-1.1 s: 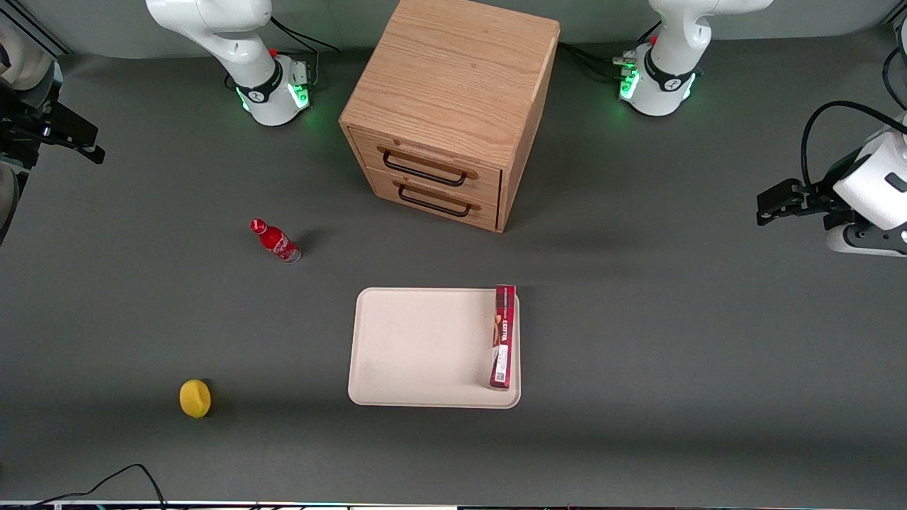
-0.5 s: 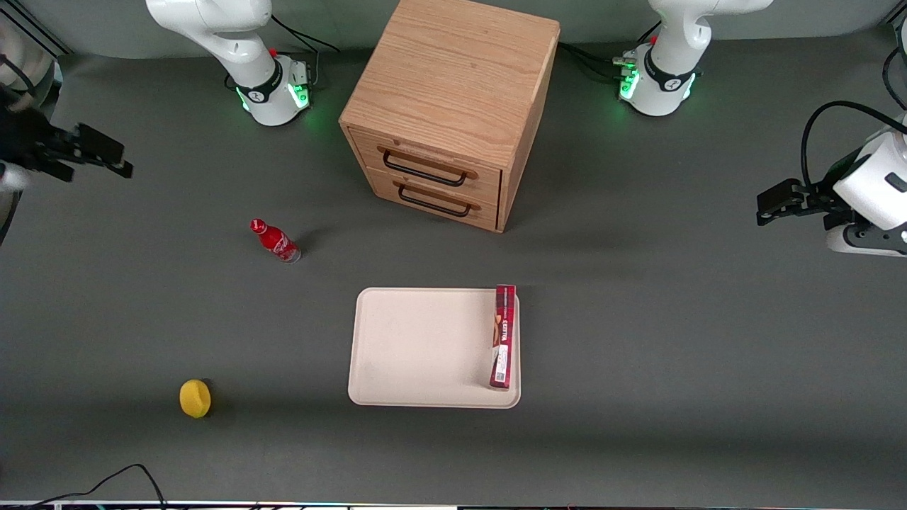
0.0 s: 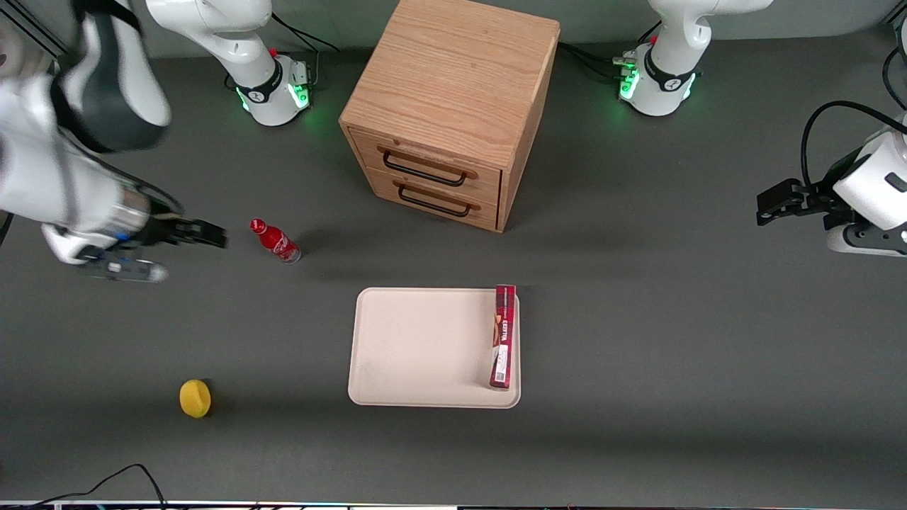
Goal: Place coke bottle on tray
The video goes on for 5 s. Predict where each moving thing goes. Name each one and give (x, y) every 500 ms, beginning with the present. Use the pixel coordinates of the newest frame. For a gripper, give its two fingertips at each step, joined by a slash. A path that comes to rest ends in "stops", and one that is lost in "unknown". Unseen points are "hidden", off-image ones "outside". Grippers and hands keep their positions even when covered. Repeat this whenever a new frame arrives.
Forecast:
red coke bottle: (278, 242) (278, 242) (278, 242) (270, 241) (240, 234) (230, 246) (293, 324) (350, 369) (364, 379) stops
gripper: (178, 239)/(221, 243) (233, 245)/(271, 250) (239, 232)/(273, 237) (249, 227)/(265, 230) (242, 227)/(255, 229) (173, 202)/(190, 204) (251, 299)/(266, 305) (340, 359)/(351, 368) (323, 346)/(351, 372) (176, 236)/(230, 254) (90, 160)/(142, 173)

